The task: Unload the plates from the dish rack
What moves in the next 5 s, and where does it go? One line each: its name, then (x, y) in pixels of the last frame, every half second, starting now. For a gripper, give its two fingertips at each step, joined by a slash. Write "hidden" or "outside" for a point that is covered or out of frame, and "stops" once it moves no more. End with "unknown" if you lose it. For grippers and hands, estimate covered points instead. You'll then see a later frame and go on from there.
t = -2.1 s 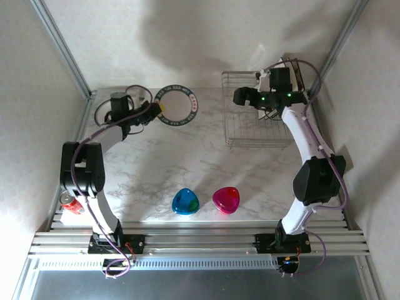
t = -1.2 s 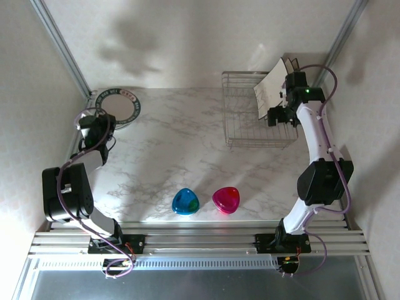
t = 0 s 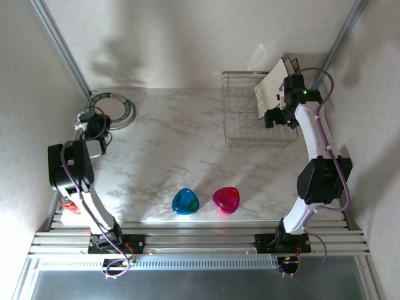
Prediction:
robot's left gripper: (105, 118)/(105, 117) (107, 120)/(107, 119) (107, 120)/(107, 119) (106, 122)/(108, 115) (104, 126)/(109, 117) (100, 131)/(108, 123) (99, 131)/(115, 120) (110, 113)/(131, 107) (122, 106)/(144, 104) (125, 110)/(147, 110) (126, 111)/(148, 111)
robot's right gripper: (271, 124)/(295, 123) (270, 125)/(293, 123) (269, 125)/(293, 124) (269, 126)/(292, 124) (269, 126)/(292, 124) (268, 125)/(291, 123) (268, 125)/(291, 123) (268, 117)/(291, 115) (269, 87)/(292, 86) (273, 88)/(295, 88) (272, 87)/(289, 87)

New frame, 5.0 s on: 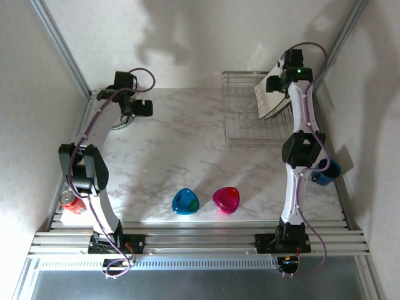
white square plate: (273, 89) (271, 88) (268, 87) (268, 88) (271, 89) (275, 78) (269, 75) (249, 88) (233, 96) (224, 99) (214, 103)
robot's left gripper: (126, 111)/(148, 111) (127, 111)/(149, 111) (127, 111)/(149, 111) (127, 111)/(149, 111) (128, 114)/(149, 114) (128, 116)/(150, 116) (128, 117)/(150, 117) (129, 118)/(151, 118) (132, 118)/(153, 118) (148, 115)/(167, 114) (171, 113)/(180, 108)
robot's right gripper: (272, 87)/(288, 88) (278, 86)/(285, 87) (279, 84)/(280, 85) (278, 85)/(280, 85) (282, 85)/(283, 85) (287, 75)/(289, 75) (283, 73)/(285, 73) (271, 88)/(272, 89) (251, 111)/(251, 112) (244, 107)/(244, 108) (234, 112)/(234, 113)

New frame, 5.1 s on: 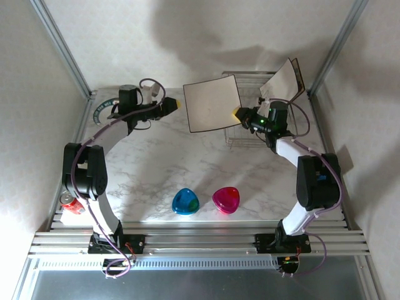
white square plate: (212, 104) (203, 104) (194, 104) (194, 103) (193, 103) (194, 103) (192, 106) (182, 105) (173, 105) (168, 108) (163, 111)
robot's left gripper: (172, 110)/(181, 106) (177, 111)/(183, 106) (179, 108)/(180, 107) (179, 108)/(179, 107) (179, 108)/(179, 107) (179, 108)/(179, 107) (178, 111)/(178, 110) (169, 110)/(170, 109) (159, 115)/(160, 113) (162, 116)/(163, 114) (161, 120)/(161, 119)
robot's right gripper: (233, 112)/(233, 113) (221, 108)/(221, 109) (216, 110)/(216, 111) (215, 109)/(215, 109) (215, 108)/(215, 109) (213, 104)/(215, 109) (211, 101)/(218, 110) (235, 88)/(254, 94) (264, 105)/(289, 105) (264, 109)/(288, 108) (262, 107)/(286, 106)

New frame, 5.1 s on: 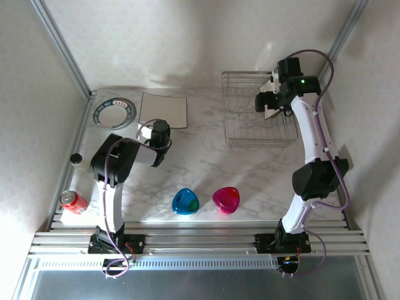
robot's left gripper: (161, 122)/(161, 121) (163, 122)/(163, 121) (161, 122)/(161, 120) (160, 123)/(160, 121) (159, 127)/(159, 121) (157, 128)/(157, 115) (155, 130)/(157, 113) (155, 133)/(159, 116) (154, 138)/(161, 120) (145, 118)/(163, 108) (136, 98)/(159, 99)
robot's right gripper: (262, 107)/(286, 106) (259, 108)/(283, 107) (258, 107)/(282, 106) (255, 106)/(279, 104) (254, 106)/(278, 105) (253, 108)/(277, 107) (252, 108)/(275, 107) (251, 110)/(275, 109) (250, 107)/(273, 107) (259, 97)/(283, 97) (280, 84)/(304, 85)

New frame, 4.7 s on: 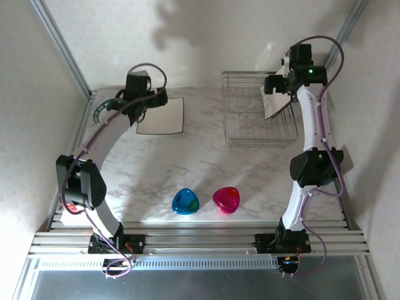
white square plate: (279, 89) (279, 89) (279, 89) (278, 88) (277, 88) (276, 87) (274, 86) (274, 87) (276, 86) (281, 82) (273, 78)
robot's left gripper: (139, 98)/(161, 94) (136, 106)/(157, 107) (139, 107)/(159, 108) (138, 106)/(159, 107) (139, 108)/(159, 109) (139, 108)/(159, 109) (139, 108)/(159, 109) (138, 110)/(159, 110) (137, 114)/(158, 114) stops
robot's right gripper: (270, 89)/(294, 89) (282, 87)/(305, 88) (279, 89)/(301, 89) (281, 87)/(297, 88) (286, 86)/(294, 86) (288, 85)/(291, 85) (286, 84)/(288, 84) (286, 84)/(288, 84) (286, 84)/(287, 84) (292, 78)/(294, 78) (293, 73)/(295, 73)

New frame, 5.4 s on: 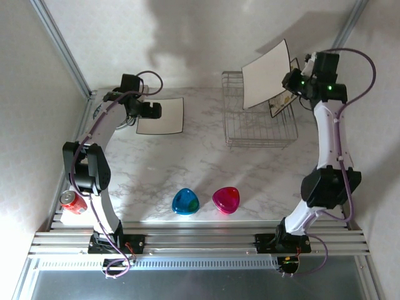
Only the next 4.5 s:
white square plate: (266, 75) (243, 83) (230, 87) (223, 90) (217, 94) (210, 97) (207, 99) (206, 98) (208, 102) (206, 93)
robot's left gripper: (136, 113)/(157, 113) (138, 109)/(159, 109) (139, 109)/(160, 109) (169, 99)/(182, 96) (182, 99)/(188, 94) (186, 100)/(189, 96) (188, 100)/(190, 98) (188, 100)/(188, 100) (188, 102)/(188, 102) (186, 96)/(186, 95)
robot's right gripper: (285, 80)/(286, 81) (263, 93)/(263, 94) (252, 101)/(252, 101) (245, 104)/(245, 104) (236, 108)/(236, 109) (233, 108)/(233, 109) (231, 108)/(231, 109) (231, 108)/(231, 109) (230, 99)/(233, 111) (240, 99)/(250, 111)

